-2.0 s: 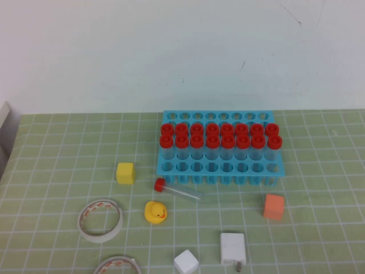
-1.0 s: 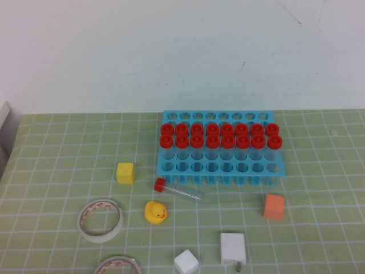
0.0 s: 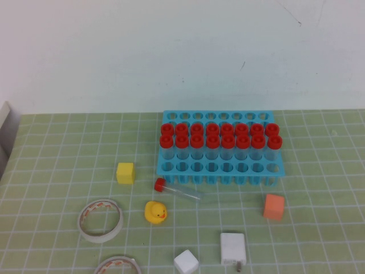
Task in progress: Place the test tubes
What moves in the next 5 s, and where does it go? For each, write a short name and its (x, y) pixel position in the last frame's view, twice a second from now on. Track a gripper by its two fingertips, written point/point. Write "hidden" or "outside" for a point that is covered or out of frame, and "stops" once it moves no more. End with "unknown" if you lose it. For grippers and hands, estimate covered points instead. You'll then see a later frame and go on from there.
right gripper: outside outside outside outside outside outside (200, 206)/(204, 193) (187, 206)/(192, 191) (184, 201)/(189, 187) (182, 199)/(187, 186) (182, 199)/(186, 188)

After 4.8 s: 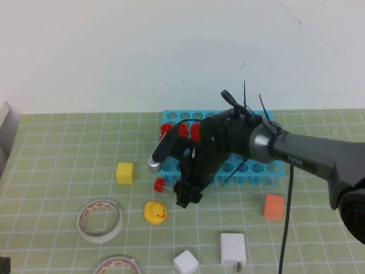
clear test tube with red cap: (179, 191) (178, 191) (175, 182) (169, 160) (164, 139) (227, 149) (248, 152) (228, 151) (209, 155) (189, 159) (169, 168)
left gripper: (7, 257)/(10, 261) (7, 257)/(10, 261) (10, 258)/(14, 262) (18, 259)/(23, 263) (25, 261)/(32, 265) (26, 258)/(34, 262) (12, 210)/(19, 218) (26, 173)/(35, 183) (65, 161)/(76, 174) (103, 149)/(118, 165) (127, 145)/(153, 169)
right gripper: (181, 200)/(186, 187) (182, 198)/(186, 189) (182, 189)/(185, 182) (179, 170)/(183, 162) (177, 151)/(182, 142) (234, 171)/(248, 161) (246, 181)/(266, 165) (223, 180)/(243, 161) (203, 186)/(225, 166) (184, 191)/(206, 171) (163, 201)/(185, 180)

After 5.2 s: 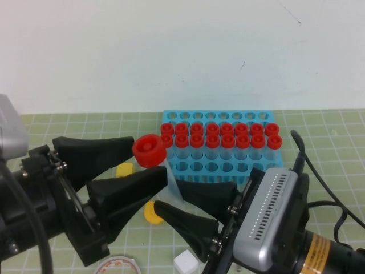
clear test tube with red cap: (161, 172) (160, 174) (158, 176) (146, 163) (153, 136) (172, 142) (167, 150) (169, 143) (159, 130) (150, 117) (152, 112)
left gripper: (133, 146)/(166, 175) (136, 147)/(165, 172) (139, 149)/(164, 170) (132, 136)/(156, 155) (147, 110)/(166, 130) (173, 119)/(187, 135) (171, 129)/(182, 140) (170, 121)/(182, 133) (159, 108)/(171, 116) (147, 94)/(159, 100) (143, 94)/(160, 96)
right gripper: (155, 206)/(176, 184) (153, 208)/(174, 187) (152, 209)/(173, 189) (166, 209)/(192, 172) (249, 226)/(257, 211) (348, 272)/(350, 264) outside outside outside outside outside

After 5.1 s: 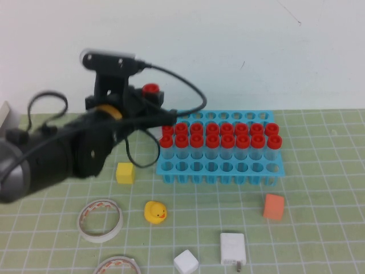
clear test tube with red cap: (153, 111) (156, 135) (164, 144) (166, 148) (166, 152) (167, 154) (167, 159) (167, 163) stops
left gripper: (143, 95)/(161, 96) (146, 119)/(163, 120) (155, 130)/(172, 131) (157, 134)/(174, 135) (157, 138)/(173, 139) (157, 140)/(173, 141) (158, 146)/(173, 147) (147, 123)/(166, 126) (117, 64)/(128, 67) (56, 23)/(67, 27) outside

